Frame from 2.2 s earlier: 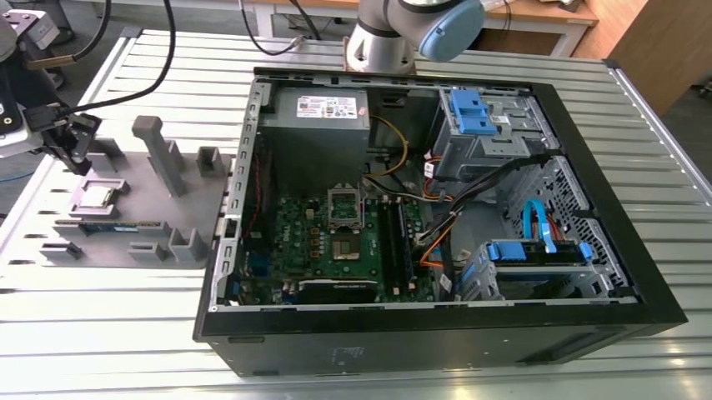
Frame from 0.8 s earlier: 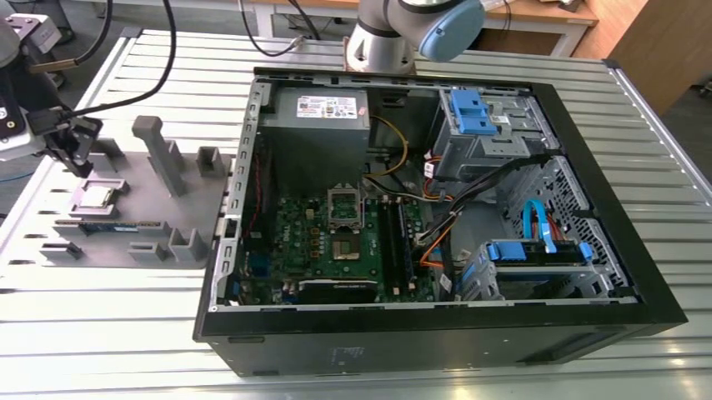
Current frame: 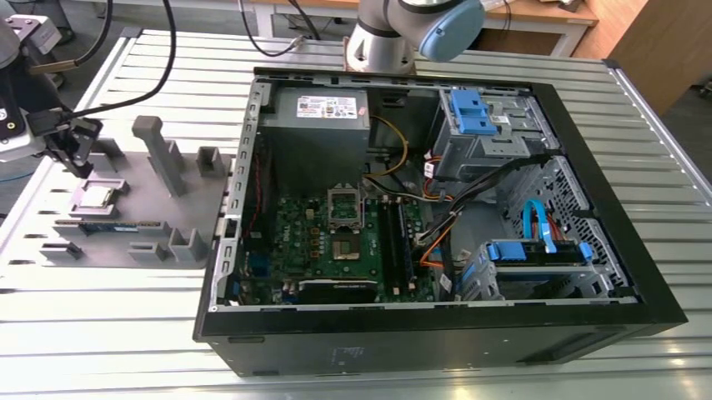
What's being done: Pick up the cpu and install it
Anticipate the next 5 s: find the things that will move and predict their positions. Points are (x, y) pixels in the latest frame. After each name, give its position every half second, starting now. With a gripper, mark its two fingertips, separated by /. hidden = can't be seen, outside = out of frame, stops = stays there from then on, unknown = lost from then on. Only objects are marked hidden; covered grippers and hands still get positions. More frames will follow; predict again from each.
gripper: (94, 181)/(93, 181) (93, 182)/(93, 182) (93, 183)/(93, 183) (94, 185)/(94, 185) (95, 187)/(95, 187) (96, 189)/(96, 189) (97, 189)/(96, 189) (97, 189)/(96, 189) (99, 190)/(94, 189) (106, 190)/(87, 189) (111, 189)/(80, 188)

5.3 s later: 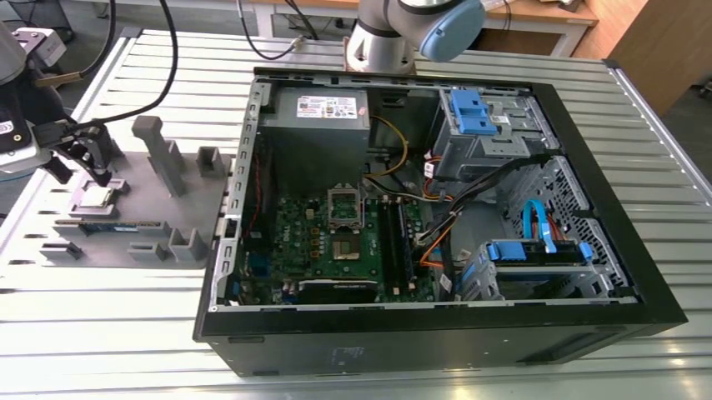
gripper: (113, 189)/(78, 188) (113, 189)/(78, 188) (113, 189)/(78, 188) (114, 190)/(79, 189) (116, 193)/(82, 192) (117, 197)/(84, 196) (119, 199)/(85, 198) (120, 200)/(87, 200) stops

